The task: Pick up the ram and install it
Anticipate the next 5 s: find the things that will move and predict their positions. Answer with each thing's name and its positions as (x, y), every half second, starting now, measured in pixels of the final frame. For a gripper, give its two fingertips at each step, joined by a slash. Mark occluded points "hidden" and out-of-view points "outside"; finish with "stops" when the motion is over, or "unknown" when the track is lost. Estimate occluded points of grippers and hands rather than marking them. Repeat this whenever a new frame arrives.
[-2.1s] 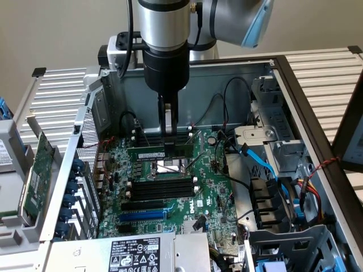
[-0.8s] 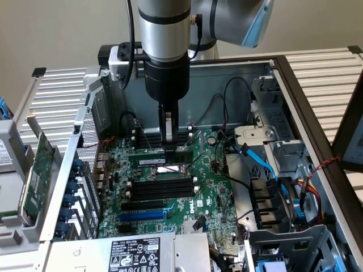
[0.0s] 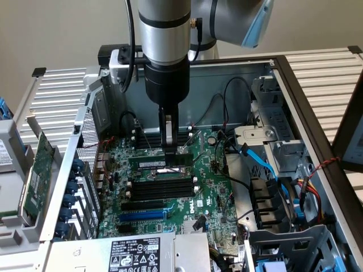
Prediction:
green RAM stick: (161, 162) (161, 164) (161, 165) (161, 167) (162, 169) (162, 170) (162, 172) (162, 173) (162, 174) stops
black robot gripper: (170, 161)/(170, 158) (170, 163)/(170, 160) (170, 164)/(170, 161) (171, 166)/(171, 163) (171, 167)/(171, 165) (171, 169)/(171, 166) (171, 171)/(171, 168) (171, 172)/(171, 169) (171, 173)/(171, 170) stops

